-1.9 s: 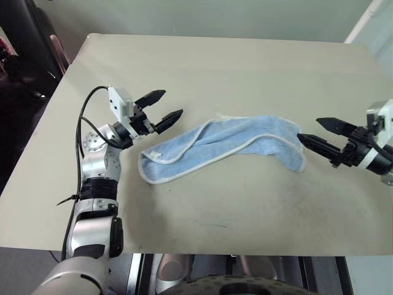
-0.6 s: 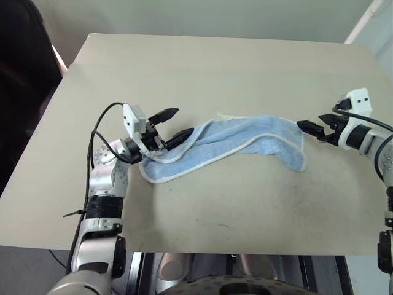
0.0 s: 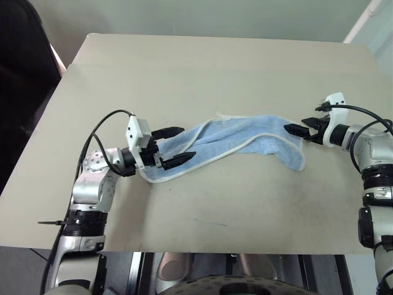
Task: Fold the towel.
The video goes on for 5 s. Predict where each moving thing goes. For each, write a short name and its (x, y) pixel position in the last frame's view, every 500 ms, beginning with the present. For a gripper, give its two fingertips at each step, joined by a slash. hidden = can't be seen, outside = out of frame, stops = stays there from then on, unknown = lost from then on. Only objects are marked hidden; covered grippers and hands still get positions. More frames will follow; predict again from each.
light blue towel: (222, 144) (220, 143) (221, 142) (231, 134) (241, 124) (242, 121) (242, 120) (242, 120) (242, 121) (234, 122) (231, 99)
left gripper: (184, 129)/(196, 152) (181, 132)/(191, 156) (180, 126)/(191, 150) (176, 124)/(189, 147) (183, 138)/(195, 160) (175, 136)/(187, 157) (171, 135)/(185, 157) (168, 139)/(182, 161) (170, 136)/(179, 148) (155, 115)/(159, 120) (138, 63)/(140, 65)
right gripper: (302, 120)/(284, 126) (298, 122)/(282, 128) (295, 119)/(287, 123) (299, 98)/(296, 100) (303, 69)/(299, 72) (304, 63)/(300, 67) (303, 60)/(300, 63) (302, 60)/(298, 64) (302, 64)/(298, 67) (311, 69)/(308, 72) (324, 63)/(321, 66)

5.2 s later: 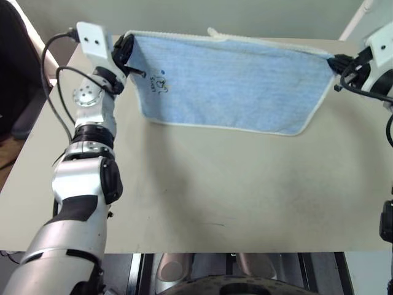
light blue towel: (231, 82) (236, 45) (240, 93) (230, 137) (226, 165) (224, 167) (224, 164) (226, 162) stops
left gripper: (130, 34)/(133, 36) (133, 12)/(136, 12) (150, 68)/(152, 70) (141, 118)/(144, 120) (133, 160)/(134, 162) (135, 149)/(137, 151) (141, 131)/(144, 133) (146, 126)/(149, 129) (141, 110)/(154, 123) (164, 111)/(172, 132) (192, 140)/(193, 166)
right gripper: (330, 58)/(327, 60) (348, 24)/(345, 27) (346, 93)/(343, 95) (333, 152)/(330, 154) (327, 192)/(323, 194) (322, 186)/(319, 188) (318, 171)/(314, 174) (316, 162)/(311, 165) (324, 157)/(308, 168) (334, 171)/(323, 171) (316, 197)/(314, 188)

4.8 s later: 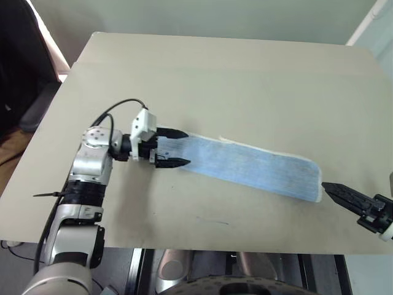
light blue towel: (228, 162) (229, 164) (229, 164) (231, 164) (232, 165) (232, 166) (257, 171) (281, 175) (270, 173) (260, 171) (251, 171)
left gripper: (189, 135)/(190, 162) (196, 147)/(196, 173) (201, 150)/(201, 177) (202, 152)/(201, 177) (203, 149)/(203, 175) (203, 149)/(203, 175) (203, 147)/(203, 172) stops
right gripper: (325, 191)/(322, 183) (302, 208)/(302, 196) (300, 204)/(298, 189) (309, 200)/(306, 180) (311, 200)/(308, 181) (314, 197)/(312, 189) (345, 195)/(344, 190) (373, 184)/(371, 181) (338, 183)/(336, 180) (303, 182)/(301, 179) (275, 182)/(272, 180)

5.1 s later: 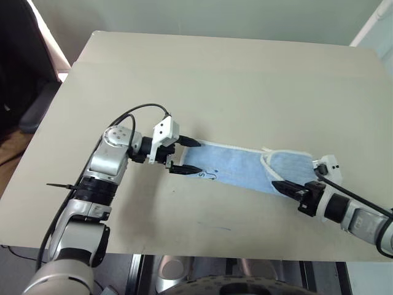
light blue towel: (251, 171) (255, 171) (268, 172) (262, 171) (254, 171) stops
left gripper: (201, 145)/(203, 170) (202, 144)/(203, 169) (204, 143)/(205, 168) (206, 143)/(206, 168) (206, 143)/(207, 168) (208, 138)/(211, 164) (241, 125)/(244, 142) (282, 143)/(282, 145) (293, 166)/(294, 167) (289, 180)/(289, 182) (270, 147)/(277, 157)
right gripper: (274, 183)/(271, 181) (300, 175)/(297, 173) (345, 182)/(343, 179) (333, 171)/(330, 168) (287, 186)/(286, 184) (293, 179)/(277, 177) (315, 155)/(302, 156) (312, 150)/(309, 150) (304, 154)/(301, 154) (303, 160)/(301, 161) (308, 154)/(302, 156)

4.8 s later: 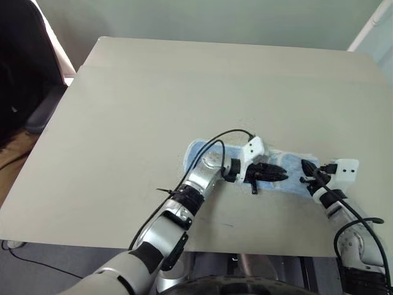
light blue towel: (253, 170) (254, 174) (254, 176) (252, 175) (250, 174) (249, 174) (251, 173) (254, 173) (259, 172) (273, 174) (283, 176)
left gripper: (287, 171)/(289, 177) (244, 110)/(259, 126) (192, 131)/(205, 140) (181, 162)/(186, 164) (183, 177)/(186, 176) (183, 179)/(191, 172) (184, 172)/(193, 164) (189, 160)/(194, 156) (208, 151)/(210, 149) (256, 167)/(258, 166) (294, 181)/(296, 181)
right gripper: (304, 159)/(302, 160) (314, 145)/(303, 149) (286, 148)/(273, 167) (274, 146)/(261, 168) (273, 145)/(259, 165) (275, 143)/(259, 162) (278, 144)/(262, 162) (283, 145)/(266, 162) (293, 149)/(275, 165) (317, 153)/(295, 168) (341, 158)/(316, 170)

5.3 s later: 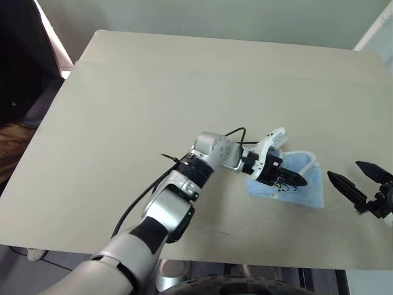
light blue towel: (286, 178) (286, 179) (289, 179) stops
left gripper: (306, 184)/(308, 183) (296, 183)/(298, 182) (308, 177)/(310, 177) (305, 184)/(308, 184) (309, 187)/(314, 187) (317, 182)/(331, 184) (273, 147)/(284, 160) (234, 121)/(242, 143) (213, 132)/(221, 154) (203, 138)/(211, 160) (201, 140)/(210, 162)
right gripper: (356, 162)/(327, 171) (356, 163)/(327, 172) (363, 162)/(333, 171) (383, 158)/(350, 164) (376, 162)/(343, 170) (368, 158)/(336, 166) (343, 159)/(316, 171) (322, 161)/(300, 175) (316, 165)/(298, 178) (312, 173)/(302, 181) (313, 181)/(309, 183)

